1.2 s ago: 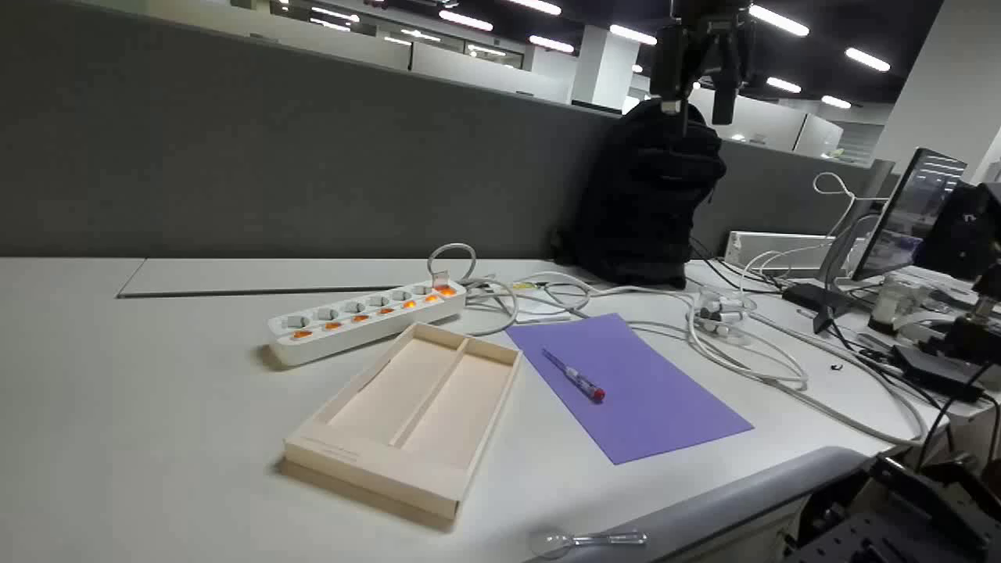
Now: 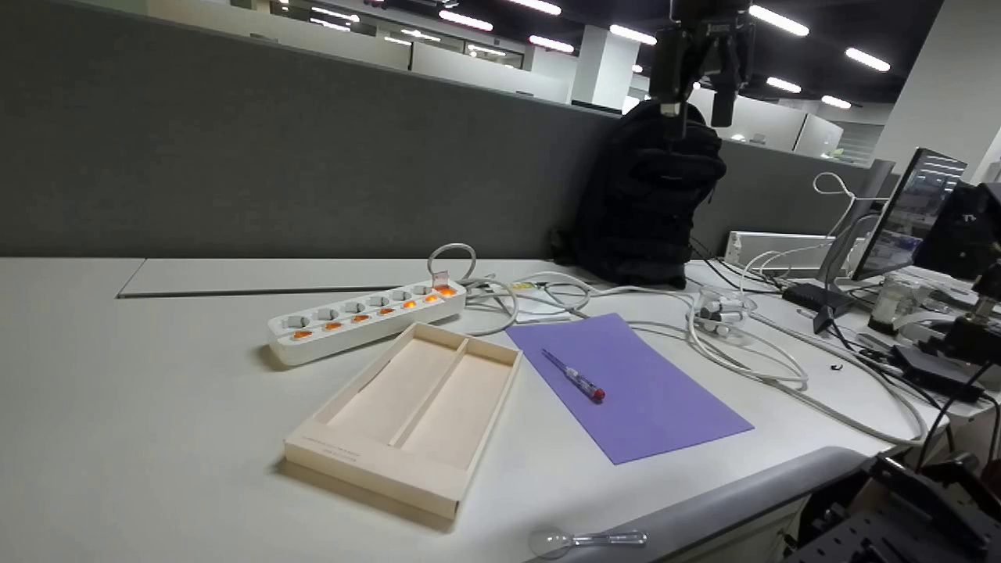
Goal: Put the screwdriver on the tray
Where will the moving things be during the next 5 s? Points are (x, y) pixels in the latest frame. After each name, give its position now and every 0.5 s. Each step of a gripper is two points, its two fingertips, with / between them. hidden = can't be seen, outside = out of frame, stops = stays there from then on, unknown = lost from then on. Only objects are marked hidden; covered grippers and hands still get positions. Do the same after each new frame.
screwdriver with red cap: (574, 377) (574, 377) (574, 377) (574, 377) (574, 377) (574, 377) (574, 377) (573, 376) (566, 370) (536, 339) (495, 320)
gripper: (717, 125)/(676, 137) (680, 165)/(639, 177) (647, 239)/(608, 244) (654, 297)/(618, 310) (659, 312)/(624, 330) (636, 323)/(597, 338) (625, 370)/(584, 385) (608, 387)/(577, 396) (587, 388)/(579, 390) (558, 354)/(550, 355) (507, 328)/(498, 331)

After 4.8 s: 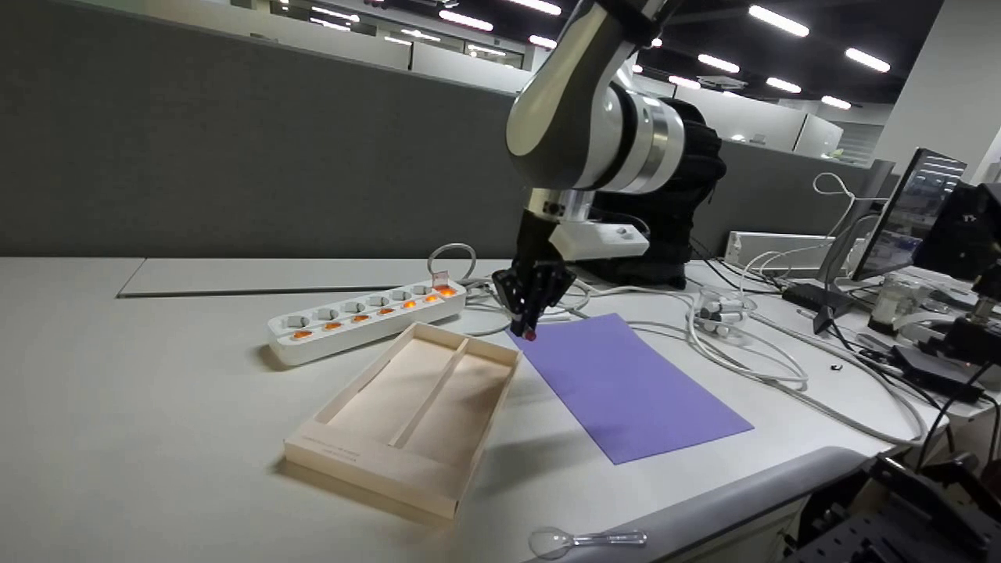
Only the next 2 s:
screwdriver with red cap: (508, 314) (476, 328) (475, 348) (473, 355) (476, 361)
gripper: (527, 331)/(519, 333) (495, 342)/(487, 345) (496, 365)/(488, 369) (493, 370)/(484, 374) (504, 361)/(475, 376)

